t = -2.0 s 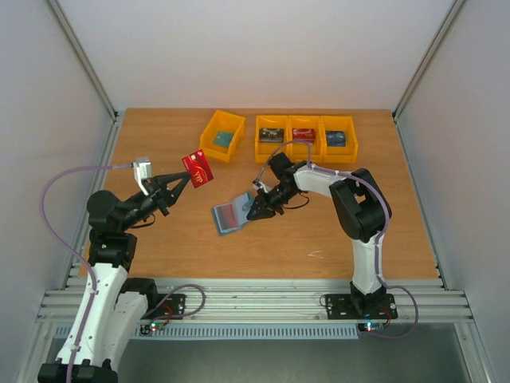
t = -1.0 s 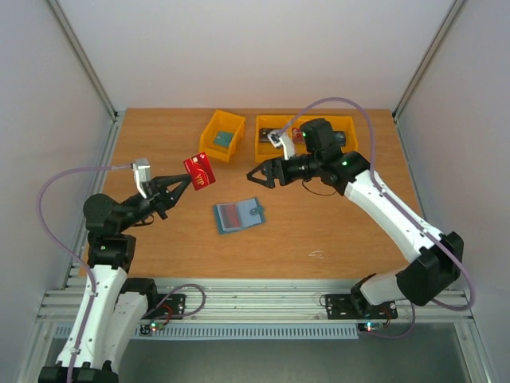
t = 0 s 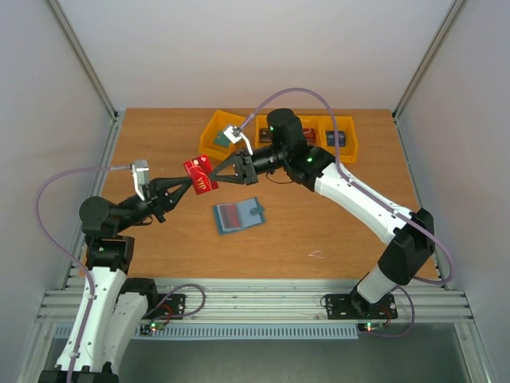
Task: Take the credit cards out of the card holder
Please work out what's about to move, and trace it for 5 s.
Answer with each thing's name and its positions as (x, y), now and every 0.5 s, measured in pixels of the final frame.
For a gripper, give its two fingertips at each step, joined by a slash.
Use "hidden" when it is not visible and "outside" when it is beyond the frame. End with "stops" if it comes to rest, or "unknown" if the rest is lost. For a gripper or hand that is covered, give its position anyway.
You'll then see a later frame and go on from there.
red VIP card: (201, 174) (218, 183) (220, 199) (218, 199) (211, 198) (206, 200) (206, 200) (211, 185) (209, 187) (209, 185) (210, 181)
robot's left gripper: (190, 179)/(190, 179) (181, 188)/(194, 210) (195, 196)/(198, 203) (209, 199)/(209, 199) (200, 196)/(200, 197) (196, 200)/(196, 201) (196, 200)/(196, 200) (193, 183)/(200, 202) (192, 167)/(204, 192) (199, 182)/(199, 183) (197, 179)/(197, 179)
robot's right gripper: (210, 178)/(210, 178) (230, 189)/(230, 189) (228, 201)/(228, 201) (226, 201)/(226, 201) (238, 198)/(241, 182) (211, 219)/(204, 203) (205, 203)/(202, 196) (211, 190)/(211, 190) (218, 187)/(218, 187) (220, 194)/(218, 177) (218, 193)/(214, 177)

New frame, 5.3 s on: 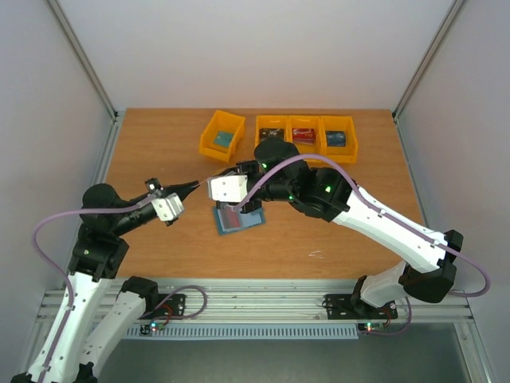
red VIP card: (210, 179) (217, 177) hidden hidden hidden (304, 135) stops
robot's left gripper: (198, 182)/(198, 183) (200, 186)/(200, 186) (200, 188)/(201, 189) (173, 170)/(200, 188) (162, 193)/(187, 192) (163, 192)/(186, 189) (163, 189)/(187, 186) (163, 188)/(187, 185) (163, 188)/(187, 185) (165, 185)/(188, 184) (162, 193)/(182, 182)
robot's right gripper: (215, 192)/(211, 181) (215, 192)/(211, 180) (211, 186)/(211, 186) (277, 144)/(277, 144) (301, 134)/(301, 134) (301, 125)/(301, 125) (309, 125)/(309, 125) (307, 127)/(306, 124) (309, 137)/(303, 115) (311, 110)/(307, 86) (258, 103)/(281, 75)

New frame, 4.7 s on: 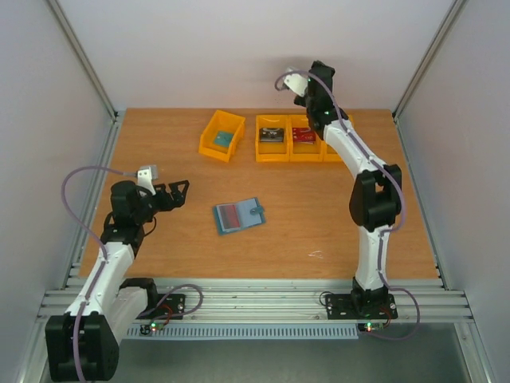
blue card holder: (238, 215) (238, 215) (238, 215) (240, 215) (241, 215) (242, 215) (243, 214) (249, 211) (256, 209) stops
red card with dark stripe: (229, 216) (229, 216) (229, 216) (230, 217) (233, 216) (237, 215) (240, 213) (243, 211) (248, 208) stops
robot's left gripper: (164, 185)/(187, 182) (163, 210)/(180, 194) (160, 224)/(175, 204) (159, 224)/(174, 203) (158, 224)/(174, 204) (164, 228)/(181, 208) (185, 224)/(203, 209) (203, 216)/(222, 205) (215, 215)/(232, 208) (225, 212)/(242, 209) (236, 206)/(247, 205)
robot's right gripper: (307, 89)/(312, 62) (232, 152)/(252, 127) (218, 227)/(232, 205) (225, 224)/(235, 206) (223, 227)/(238, 205) (228, 222)/(239, 212) (226, 220)/(240, 209) (236, 211)/(244, 206) (244, 205)/(256, 197) (273, 196)/(290, 190) (263, 205)/(271, 204)

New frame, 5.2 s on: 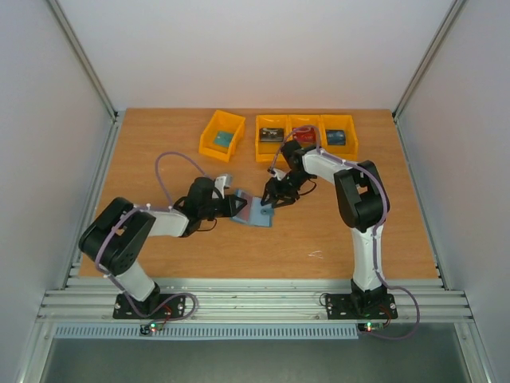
blue card holder: (253, 209) (248, 166) (241, 160) (237, 159) (236, 162) (228, 167) (233, 163) stops
red card with dark stripe: (245, 207) (238, 166) (229, 160) (224, 160) (223, 164) (214, 169) (218, 166) (223, 167) stops
robot's left gripper: (245, 202)/(246, 202) (238, 159)/(238, 160) (224, 150)/(225, 152) (206, 148)/(211, 161) (201, 150)/(207, 163) (203, 152)/(209, 164) (202, 156)/(208, 168) (197, 152)/(203, 163) (201, 155)/(208, 170) stops
robot's right gripper: (262, 206)/(270, 205) (271, 169)/(278, 156) (252, 174)/(253, 154) (247, 165)/(247, 165) (248, 170)/(248, 169) (238, 175)/(238, 174) (245, 167)/(245, 167) (249, 173)/(249, 173) (247, 170)/(247, 170) stops

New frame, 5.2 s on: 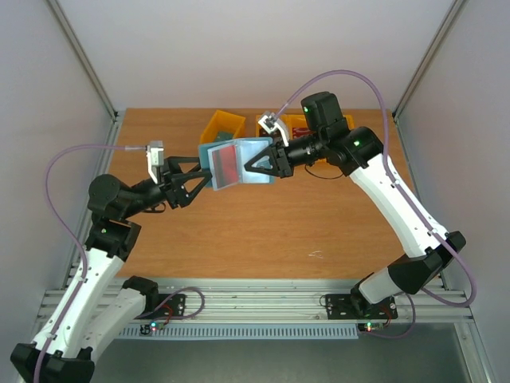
blue card holder: (236, 163) (236, 162) (235, 162) (234, 165) (233, 168) (232, 173) (228, 172) (230, 174) (232, 177) (231, 178) (219, 172)
red card with dark stripe: (226, 165) (224, 164) (222, 164) (222, 166) (222, 169) (223, 174) (221, 173) (219, 175) (221, 179) (219, 179) (210, 176)
robot's left gripper: (204, 160)/(210, 173) (208, 166)/(212, 173) (206, 165)/(209, 172) (208, 167)/(210, 170) (210, 172)/(211, 173) (212, 178)/(212, 179) (211, 178)/(211, 179) (205, 174)/(206, 179) (200, 169)/(202, 172) (203, 170)/(206, 176) (207, 177)/(207, 178)
robot's right gripper: (246, 168)/(246, 168) (245, 169)/(245, 169) (245, 168)/(245, 168) (237, 175)/(237, 174) (233, 178)/(235, 161) (233, 178)/(237, 152) (224, 166)/(224, 164) (226, 169)/(226, 168) (228, 172)/(228, 172) (227, 174)/(226, 173) (226, 175)/(226, 162)

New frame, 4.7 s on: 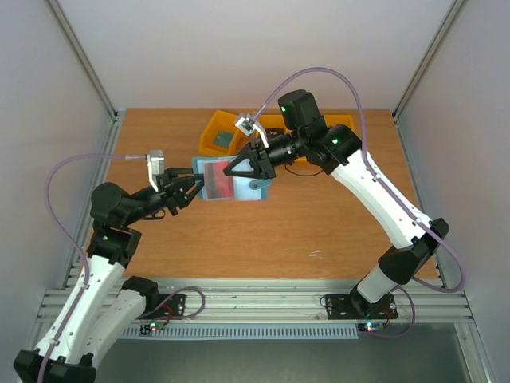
blue card holder: (230, 178) (213, 168) (210, 167) (213, 169) (217, 172) (217, 170) (220, 163) (206, 171) (194, 175) (190, 175) (190, 180)
red card with dark stripe: (218, 180) (206, 174) (209, 172) (220, 171) (230, 171) (231, 168) (233, 162) (219, 169) (204, 175) (202, 177) (202, 184)
robot's left gripper: (204, 170)/(206, 176) (202, 174)/(202, 175) (171, 170)/(172, 171) (188, 174)/(189, 175) (196, 173)/(197, 174) (187, 165)/(195, 173) (181, 160)/(188, 170) (198, 172)/(200, 177) (194, 180)/(199, 182) (196, 174)/(197, 178) (195, 176)/(195, 176)
robot's right gripper: (225, 173)/(225, 172) (238, 169)/(244, 152) (247, 165)/(256, 150) (229, 180)/(237, 161) (232, 182)/(239, 164) (234, 178)/(234, 177) (243, 172)/(243, 171) (223, 178)/(224, 177) (207, 185)/(207, 185) (207, 188)/(207, 187) (212, 201)/(210, 187)

